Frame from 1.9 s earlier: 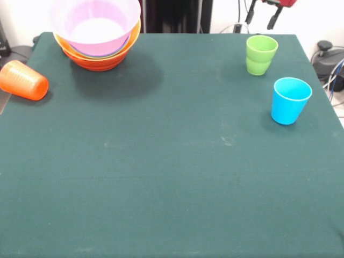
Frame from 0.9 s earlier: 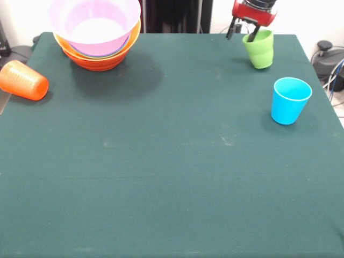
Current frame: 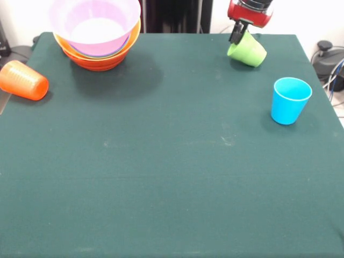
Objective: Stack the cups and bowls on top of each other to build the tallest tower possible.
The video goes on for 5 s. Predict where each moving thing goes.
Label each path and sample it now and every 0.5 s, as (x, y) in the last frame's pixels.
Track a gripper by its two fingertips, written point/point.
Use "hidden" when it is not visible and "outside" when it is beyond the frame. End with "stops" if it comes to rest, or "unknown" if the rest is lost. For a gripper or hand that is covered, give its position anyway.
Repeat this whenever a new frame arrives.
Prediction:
green plastic cup: (247, 50) (247, 50) (249, 49) (249, 49) (251, 49) (262, 50) (271, 52) (271, 52) (271, 53) (230, 56) (168, 43)
gripper: (235, 44)/(235, 44) (234, 44)/(234, 44) (236, 45)/(228, 41) (239, 46)/(224, 40) (239, 47)/(225, 41) (254, 48)/(239, 42) (264, 50)/(249, 44) (264, 50)/(252, 45) (258, 47)/(258, 47) (243, 47)/(243, 47) (158, 36)/(158, 36)

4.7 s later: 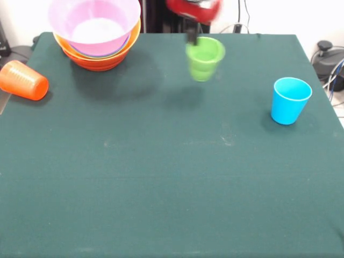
green plastic cup: (204, 58) (144, 32) (152, 23) (154, 19) (132, 1) (121, 1) (120, 2) (118, 15) (94, 31) stops
pink plastic bowl: (95, 23) (88, 24) stops
gripper: (192, 44)/(192, 44) (128, 18)/(128, 18) (139, 7)/(139, 7) (140, 2)/(140, 2) outside outside outside outside outside outside outside

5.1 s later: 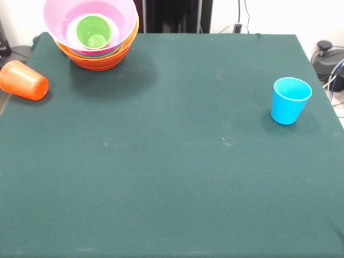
gripper: outside (206, 22)/(189, 20) (212, 12)/(196, 7) outside (172, 14)/(157, 5) (181, 24)/(167, 14) (191, 17)/(177, 5) (202, 18)/(188, 5) (226, 20)/(211, 8) (270, 28)/(255, 18) (295, 37)/(279, 29)

